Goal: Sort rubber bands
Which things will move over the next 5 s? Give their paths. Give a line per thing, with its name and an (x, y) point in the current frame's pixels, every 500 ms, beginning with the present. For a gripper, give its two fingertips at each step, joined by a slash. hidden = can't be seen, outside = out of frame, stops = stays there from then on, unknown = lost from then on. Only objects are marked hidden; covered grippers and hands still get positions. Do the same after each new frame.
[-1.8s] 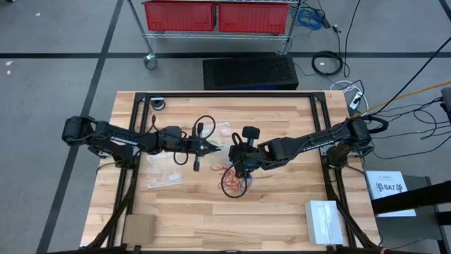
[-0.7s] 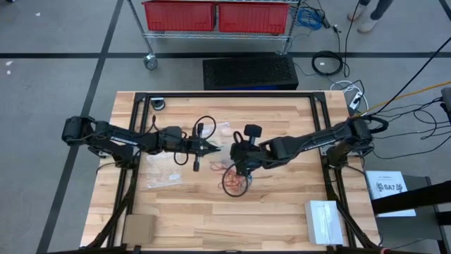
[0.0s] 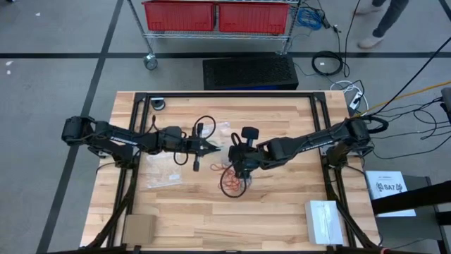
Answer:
robot's left gripper: (221, 149)/(221, 150) (221, 149)/(221, 150) (220, 150)/(220, 150) (220, 150)/(220, 150) (220, 149)/(220, 149) (220, 149)/(220, 149) (220, 149)/(220, 149) (220, 148)/(220, 148) (218, 146)/(218, 146) (216, 140)/(216, 140) (216, 141)/(216, 141)
robot's right gripper: (234, 149)/(234, 149) (235, 149)/(235, 149) (229, 149)/(229, 149) (231, 146)/(232, 143) (228, 156)/(229, 149) (221, 155)/(221, 155) (219, 153)/(219, 150) (219, 159)/(221, 149) (232, 157)/(233, 146) (238, 180)/(238, 170) (238, 177)/(238, 171)

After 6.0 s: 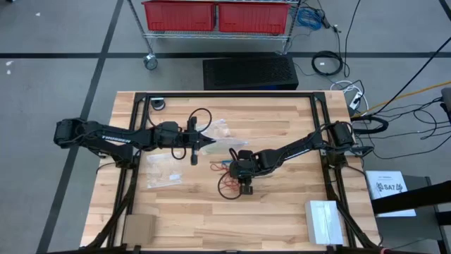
red rubber band: (234, 182) (234, 182) (233, 179) (232, 173) (228, 162) (226, 148) (227, 140) (229, 135) (231, 136) (232, 138) (224, 139)
robot's right gripper: (237, 177)/(237, 174) (238, 176)/(238, 175) (238, 171)/(238, 171) (235, 165)/(235, 165) (228, 158)/(228, 158) (228, 138)/(228, 138) (230, 129)/(230, 129) (231, 127)/(231, 127) (232, 128)/(232, 128) (236, 130)/(236, 130) (225, 131)/(225, 131)

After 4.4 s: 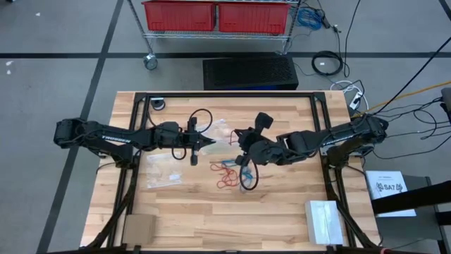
red rubber band: (233, 138) (225, 140) (225, 135) (228, 136) (228, 141) (227, 144) (225, 143) (225, 141) (227, 140) (224, 140) (223, 140)
robot's left gripper: (215, 142)/(215, 142) (215, 142)/(215, 142) (215, 142)/(215, 142) (215, 142)/(215, 142) (215, 142)/(215, 142) (215, 142)/(215, 142) (215, 142)/(215, 142) (215, 142)/(215, 142) (215, 135)/(215, 135) (211, 132)/(211, 132) (210, 132)/(210, 132)
robot's right gripper: (236, 130)/(236, 130) (227, 132)/(227, 132) (226, 124)/(226, 124) (232, 128)/(232, 128) (233, 135)/(233, 135) (229, 141)/(229, 141) (226, 145)/(227, 141) (230, 149)/(231, 138) (230, 174)/(231, 164) (219, 173)/(219, 165) (221, 173)/(221, 166)

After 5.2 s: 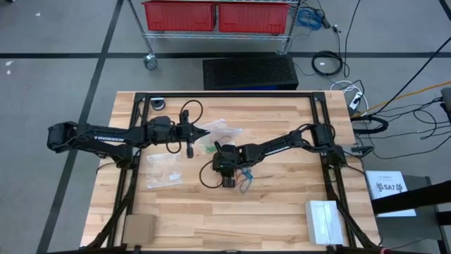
robot's right gripper: (221, 173)/(221, 169) (220, 174)/(220, 174) (215, 175)/(215, 175) (225, 157)/(225, 157) (224, 137)/(224, 137) (220, 134)/(220, 134) (221, 132)/(221, 132) (222, 127)/(222, 127) (222, 131)/(222, 131) (225, 139)/(225, 139) (225, 143)/(224, 138)

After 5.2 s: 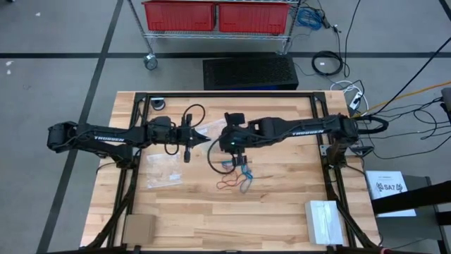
robot's right gripper: (227, 144)/(226, 137) (244, 144)/(244, 143) (240, 165)/(240, 164) (232, 175)/(233, 170) (232, 174)/(233, 168) (231, 176)/(232, 170) (230, 175)/(230, 175) (221, 169)/(221, 169) (223, 153)/(223, 153) (228, 133)/(228, 133) (229, 137)/(229, 137)

